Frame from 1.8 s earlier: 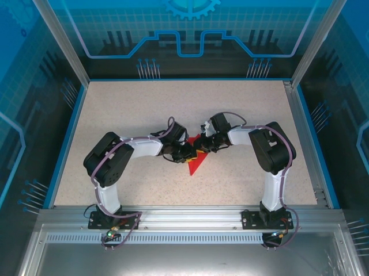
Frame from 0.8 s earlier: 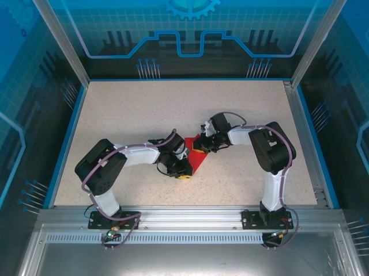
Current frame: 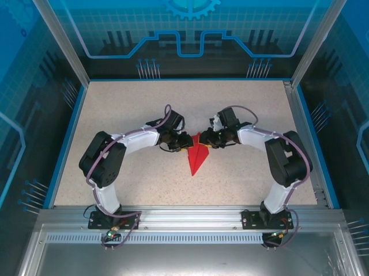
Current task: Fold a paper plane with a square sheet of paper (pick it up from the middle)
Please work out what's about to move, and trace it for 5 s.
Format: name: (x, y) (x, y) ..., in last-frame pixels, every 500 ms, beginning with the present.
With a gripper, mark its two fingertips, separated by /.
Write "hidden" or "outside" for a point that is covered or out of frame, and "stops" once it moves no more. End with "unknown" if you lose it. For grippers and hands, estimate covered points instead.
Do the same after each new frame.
red folded paper: (197, 151) (197, 151) (197, 151) (196, 151) (195, 151) (195, 151) (194, 150) (201, 139) (209, 139) (204, 143) (195, 148)
robot's left gripper: (187, 148)/(191, 146) (185, 149)/(190, 148) (186, 151)/(191, 150) (186, 152)/(190, 151) (186, 152)/(189, 151) (185, 152)/(188, 151) (185, 152)/(188, 151) (171, 146)/(175, 144) (150, 147)/(157, 143) (142, 151)/(149, 146) (141, 151)/(149, 146)
robot's right gripper: (199, 142)/(203, 144) (206, 150)/(211, 153) (206, 151)/(210, 154) (203, 151)/(207, 154) (197, 148)/(202, 152) (194, 146)/(198, 149) (193, 148)/(195, 150) (198, 139)/(199, 140) (210, 133)/(212, 132) (194, 146)/(199, 143) (176, 148)/(195, 142)

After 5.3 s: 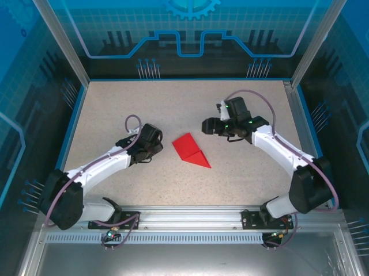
robot's left gripper: (148, 150)/(156, 145) (164, 151)/(172, 147) (168, 151)/(176, 147) (169, 151)/(177, 147) (172, 152)/(180, 147) (174, 151)/(182, 147) (176, 150)/(184, 146) (176, 151)/(185, 147) (177, 152)/(185, 148) (182, 152)/(190, 148) (182, 153)/(190, 148)
robot's right gripper: (203, 128)/(215, 129) (193, 140)/(195, 141) (192, 145)/(194, 146) (197, 146)/(200, 148) (198, 141)/(201, 141) (197, 155)/(199, 155) (201, 156)/(203, 157) (197, 155)/(200, 155) (203, 157)/(206, 158) stops

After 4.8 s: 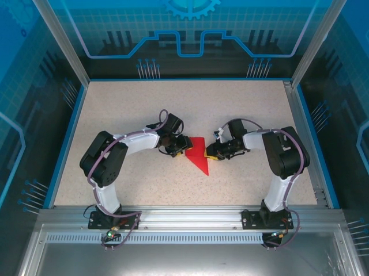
robot's left gripper: (182, 153)/(190, 148) (182, 153)/(191, 149) (186, 153)/(192, 149) (189, 150)/(192, 148) (191, 146)/(192, 145) (190, 146)/(191, 145) (190, 146)/(191, 145) (190, 146)/(191, 145) (188, 146)/(192, 143) stops
robot's right gripper: (205, 155)/(207, 157) (205, 157)/(207, 158) (205, 157)/(207, 158) (204, 156)/(207, 157) (207, 147)/(213, 148) (196, 165)/(204, 160) (195, 163)/(201, 159) (199, 162)/(203, 160) (200, 161)/(201, 160) (199, 163)/(200, 162) (196, 166)/(200, 163)

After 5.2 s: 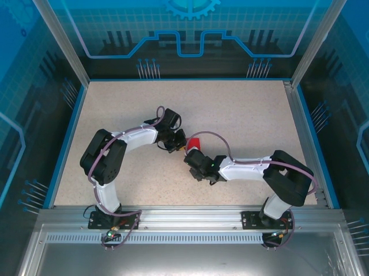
robot's left gripper: (185, 147)/(186, 146) (185, 147)/(185, 147) (185, 147)/(185, 147) (185, 147)/(185, 147) (185, 147)/(185, 147) (185, 147)/(185, 147) (185, 147)/(185, 147) (185, 147)/(185, 147) (184, 148)/(186, 147) (176, 145)/(184, 140) (175, 145)/(183, 141)

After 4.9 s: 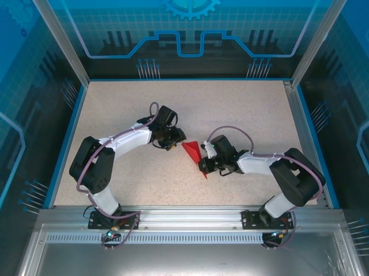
robot's left gripper: (175, 145)/(183, 140) (174, 149)/(181, 144) (179, 148)/(185, 145) (183, 149)/(188, 145) (182, 149)/(188, 146) (183, 148)/(189, 145) (188, 151)/(194, 148) (196, 151)/(201, 148) stops

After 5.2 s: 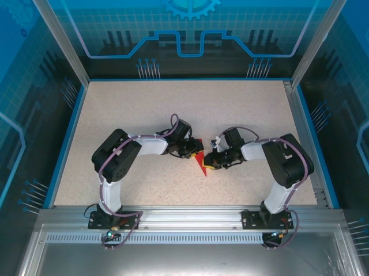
robot's right gripper: (202, 165)/(203, 166) (203, 169)/(204, 169) (204, 169)/(205, 170) (206, 172)/(207, 172) (205, 173)/(207, 173) (205, 175)/(206, 175) (205, 175)/(206, 175) (205, 174)/(207, 174) (206, 175)/(208, 175) (201, 165)/(203, 165) (199, 169)/(200, 170)

